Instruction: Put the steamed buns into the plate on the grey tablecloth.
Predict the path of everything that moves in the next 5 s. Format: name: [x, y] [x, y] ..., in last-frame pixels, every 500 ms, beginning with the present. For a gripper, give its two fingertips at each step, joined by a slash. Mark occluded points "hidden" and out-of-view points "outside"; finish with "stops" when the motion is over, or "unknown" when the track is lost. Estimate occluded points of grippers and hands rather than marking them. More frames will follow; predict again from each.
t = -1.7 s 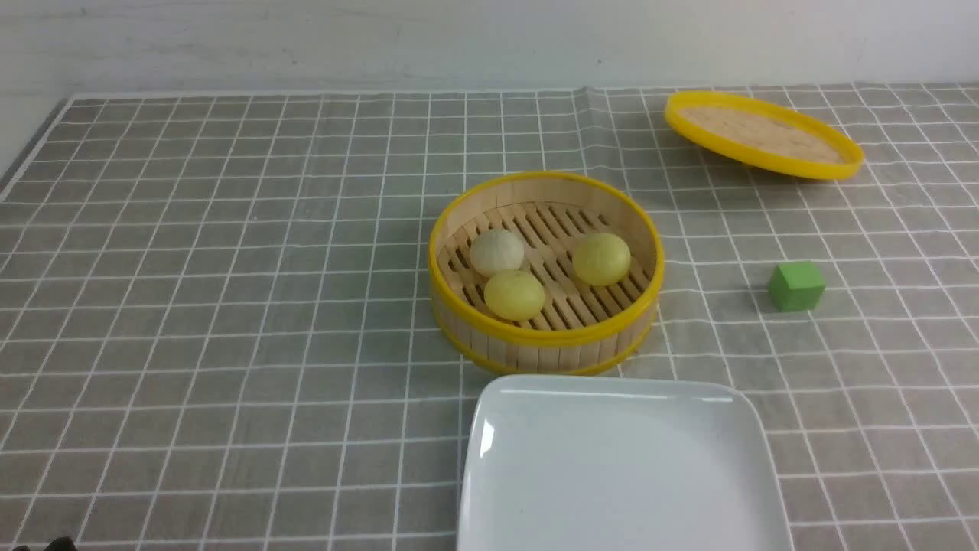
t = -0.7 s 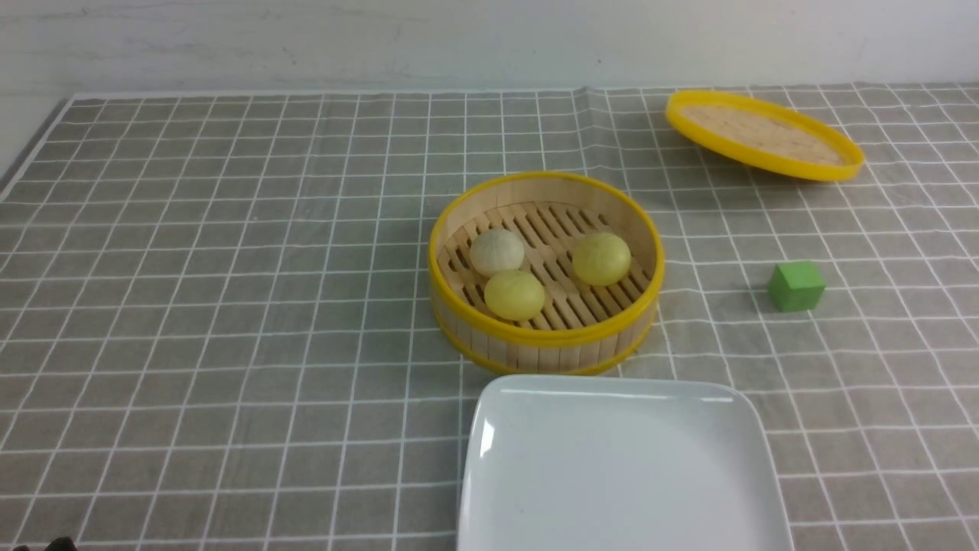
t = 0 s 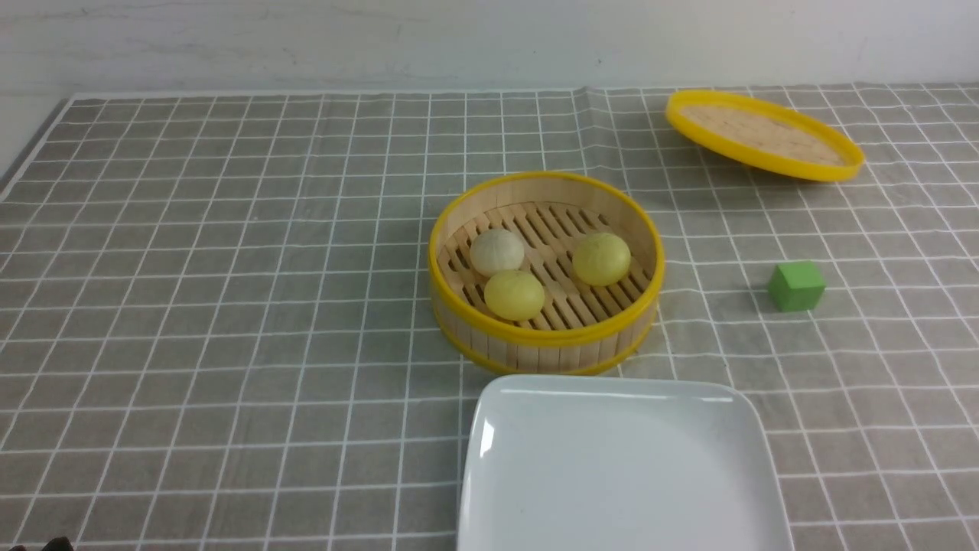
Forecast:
yellow steamed bun: [601, 259] [601, 259] [601, 259] [601, 259] [601, 259] [601, 259] [638, 223] [699, 330] [711, 471] [708, 499] [711, 494]
robot's left gripper: outside outside [71, 544]/[92, 523] [71, 493]/[55, 467] [91, 483]/[89, 458] [193, 500]/[222, 480] [197, 523]/[230, 506] [165, 479]/[199, 464] [141, 469]/[177, 456] [205, 366]/[236, 353] [328, 232]/[369, 215]
robot's right gripper: outside outside outside [823, 388]/[824, 388] [622, 226]/[635, 222] [576, 234]/[612, 217] [599, 234]/[602, 232] [724, 216]/[728, 215] [671, 464]/[688, 459] [702, 376]/[732, 363] outside

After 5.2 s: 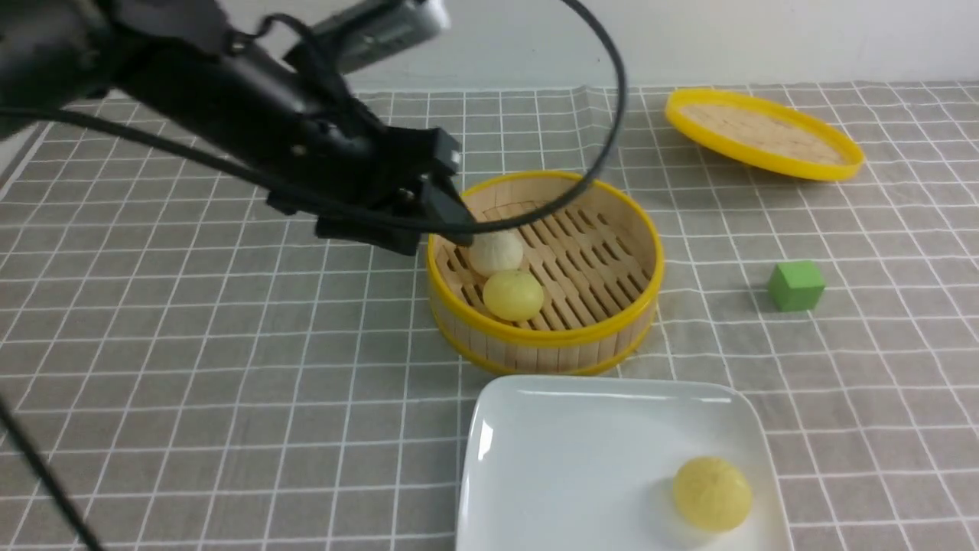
yellow steamed bun: [514, 295] [514, 295] [508, 250] [544, 378] [552, 496] [546, 500] [551, 497] stops
white steamed bun: [497, 253] hidden [497, 253] hidden hidden [497, 253] [497, 253] [483, 231] [543, 341] [580, 442] [569, 432]
robot's left gripper: [414, 242]/[464, 233] [494, 283]/[540, 295] [511, 271]/[513, 271] [523, 354]/[526, 356] [550, 450]/[600, 465] [468, 214]/[536, 209] [461, 239]/[520, 242] [487, 226]/[490, 226] [542, 324]/[546, 325] [565, 431]/[588, 440] [538, 404]/[590, 427]
robot's right gripper: outside outside outside outside outside outside [969, 401]/outside [970, 402]/outside outside outside outside

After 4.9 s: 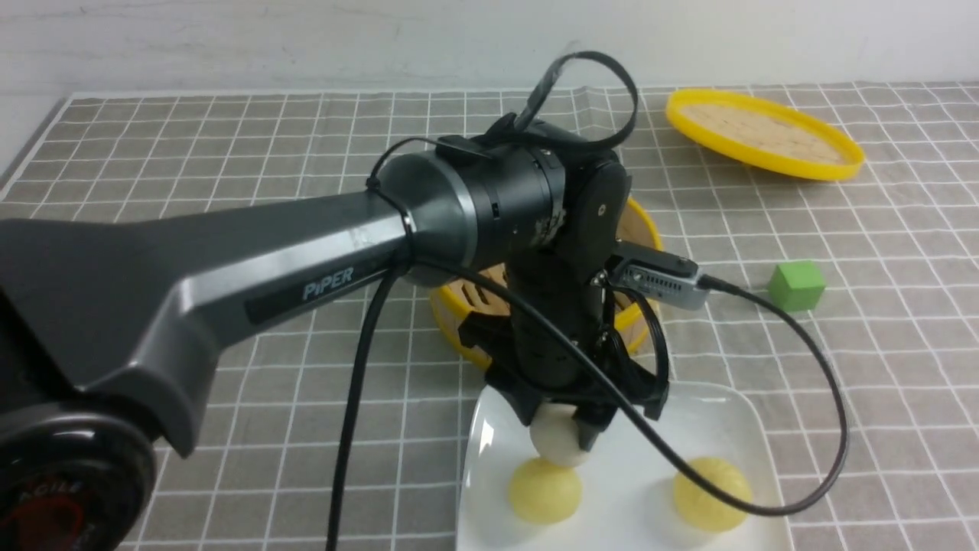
white steamed bun: [561, 433] [600, 428] [629, 424] [619, 422] stops
robot's left gripper: [537, 417]/[589, 439] [561, 325]/[619, 344] [579, 315]/[634, 332] [540, 199]/[541, 200] [527, 189]/[527, 189] [521, 183]/[521, 184] [429, 51]/[430, 51] outside outside [143, 390]/[147, 392] [119, 442]/[125, 443]

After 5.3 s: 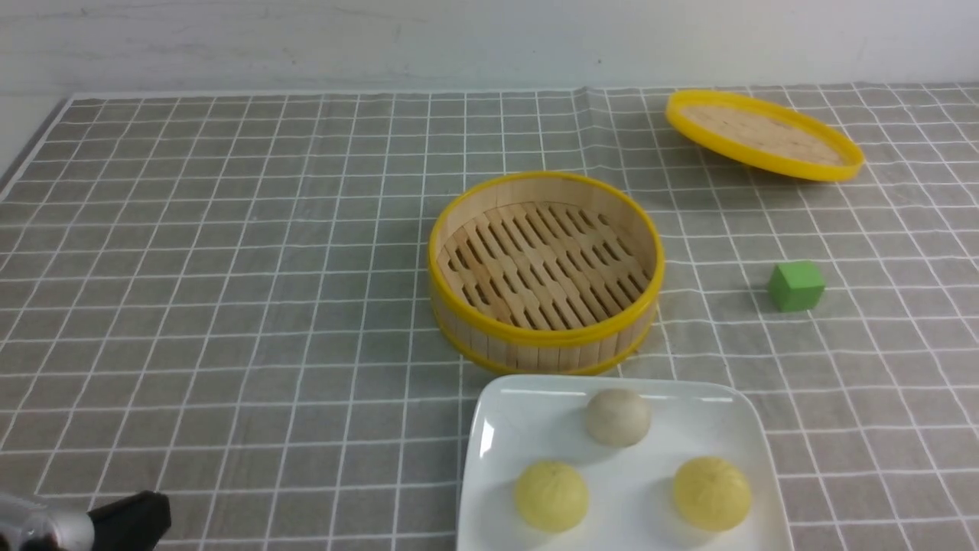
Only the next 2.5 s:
robot's left gripper: [150, 509]/[157, 511] [130, 500]/[139, 502] outside stops

